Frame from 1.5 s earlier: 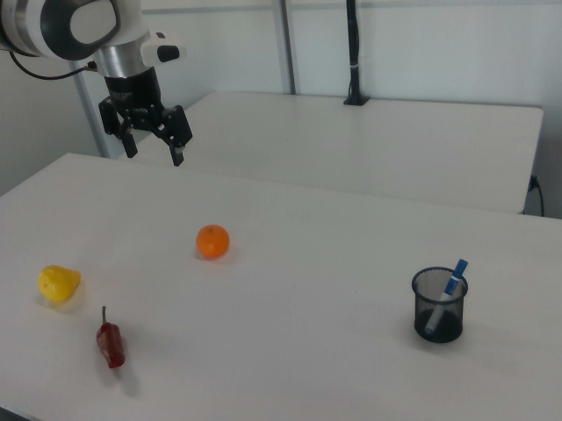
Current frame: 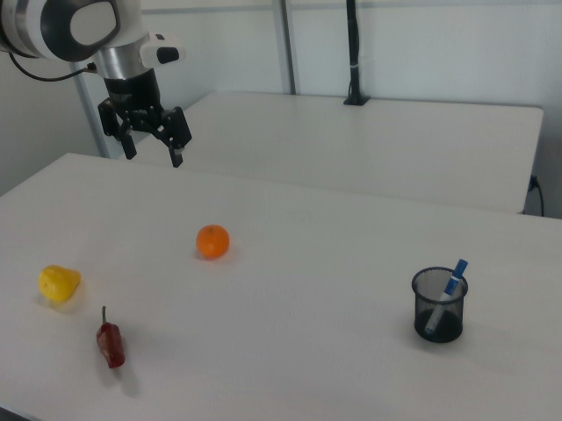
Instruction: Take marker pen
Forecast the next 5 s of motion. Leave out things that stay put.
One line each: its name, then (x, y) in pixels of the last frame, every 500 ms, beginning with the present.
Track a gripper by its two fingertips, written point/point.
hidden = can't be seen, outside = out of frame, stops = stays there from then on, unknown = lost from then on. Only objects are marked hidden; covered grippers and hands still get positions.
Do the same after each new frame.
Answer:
gripper: (178, 165)/(136, 158) (193, 159)/(152, 152) (255, 160)/(215, 155) (317, 176)/(278, 169) (370, 197)/(340, 187) (412, 220)/(384, 207) (451, 248)/(423, 232) (461, 258)/(435, 242) (473, 269)/(447, 253) (477, 275)/(451, 260) (472, 270)/(463, 264)

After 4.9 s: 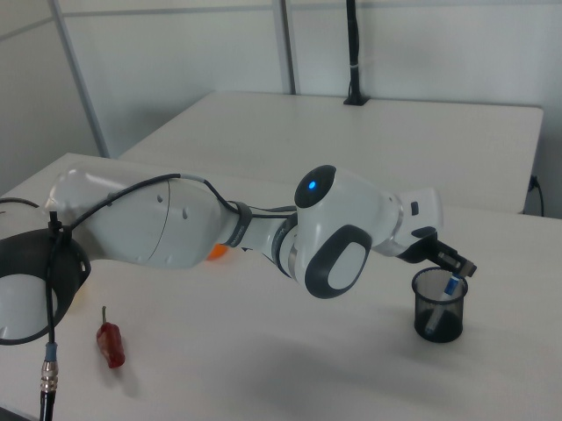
blue and white marker pen: (446, 296) (452, 269) (457, 241) (440, 216) (344, 199) (249, 181) (203, 224) (160, 269) (149, 288) (151, 296) (152, 301)
gripper: (475, 272)/(459, 263) (471, 269)/(464, 265) (487, 239)/(480, 235) (482, 163)/(475, 159) (393, 120)/(386, 116) (281, 155)/(275, 152) (210, 210)/(204, 207) (177, 254)/(170, 252) (177, 275)/(171, 273) (183, 282)/(172, 279) (196, 275)/(162, 265)

